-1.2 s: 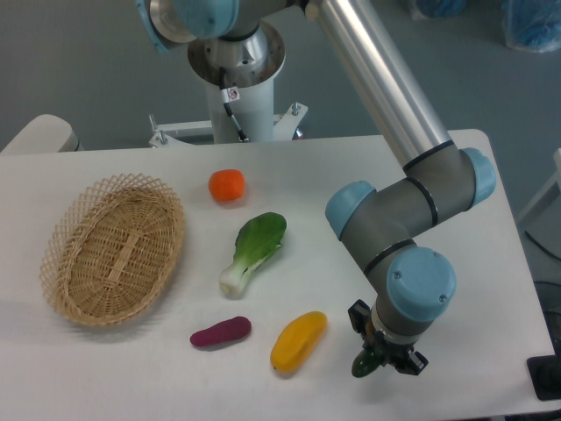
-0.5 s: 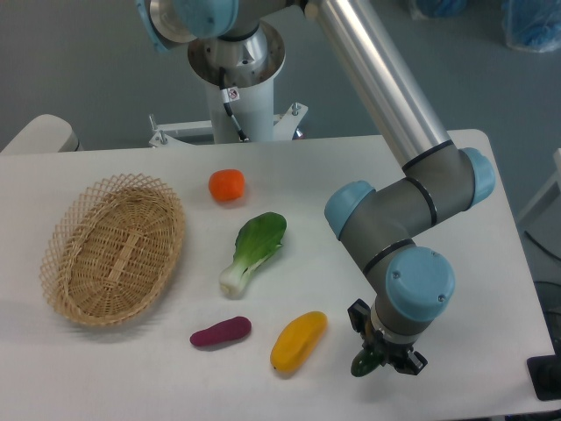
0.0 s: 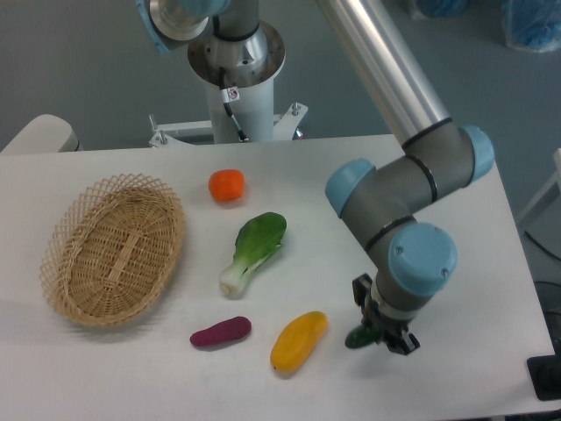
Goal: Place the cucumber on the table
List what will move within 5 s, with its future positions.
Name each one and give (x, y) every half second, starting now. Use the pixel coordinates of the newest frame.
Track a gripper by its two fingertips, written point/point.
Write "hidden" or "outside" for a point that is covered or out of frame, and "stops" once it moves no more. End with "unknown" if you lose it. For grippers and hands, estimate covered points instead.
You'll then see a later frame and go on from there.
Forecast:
green cucumber: (382, 326) (366, 286) (349, 245) (338, 222) (332, 219) (327, 217) stops
gripper: (381, 338)/(369, 321) (361, 279)/(357, 261) (329, 242)/(329, 225) (316, 221)/(319, 205) (308, 216)/(315, 194) (324, 222)/(330, 183) (341, 256)/(335, 215) (366, 285)/(345, 244) (401, 320)/(373, 277) (399, 349)/(362, 309) (402, 363)/(363, 324)

